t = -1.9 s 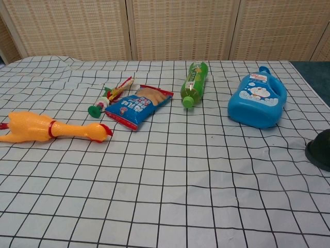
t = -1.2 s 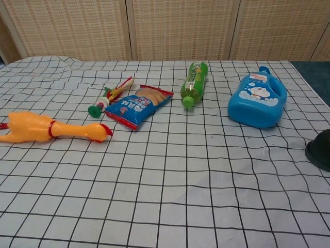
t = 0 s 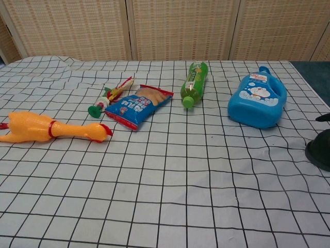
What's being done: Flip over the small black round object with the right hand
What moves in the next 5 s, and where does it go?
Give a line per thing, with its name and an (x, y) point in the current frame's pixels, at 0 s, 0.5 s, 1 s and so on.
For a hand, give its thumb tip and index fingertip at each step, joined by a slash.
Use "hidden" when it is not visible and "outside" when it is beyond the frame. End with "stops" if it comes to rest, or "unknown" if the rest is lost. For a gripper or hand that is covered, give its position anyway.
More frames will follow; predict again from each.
black dice cup cover: (323, 147) (323, 147) (326, 153) (325, 143) (318, 98) hidden (328, 83) hidden (317, 87) (322, 101) (320, 104)
black round dice tray: (322, 155) (322, 155) (325, 159) (324, 147) (314, 103) hidden (328, 86) hidden (312, 93) (320, 105) (317, 108)
right black robot hand: (329, 134)/(316, 119) (329, 147)/(313, 132) (329, 157)/(321, 141) (329, 148)/(323, 129) (329, 109)/(311, 81) outside outside outside (329, 101)/(309, 69) outside outside

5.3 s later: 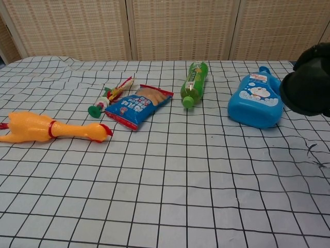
black dice cup cover: (308, 85) (325, 121) (327, 130) (326, 139) (325, 141) (325, 146) (325, 147) (323, 145) hidden hidden hidden
black round dice tray: (302, 94) (323, 125) (326, 132) (325, 144) (324, 146) (324, 150) (324, 151) (322, 150) stops
right black robot hand: (325, 113)/(294, 68) (329, 125)/(323, 103) outside outside outside outside outside (329, 145)/(320, 128) outside outside outside

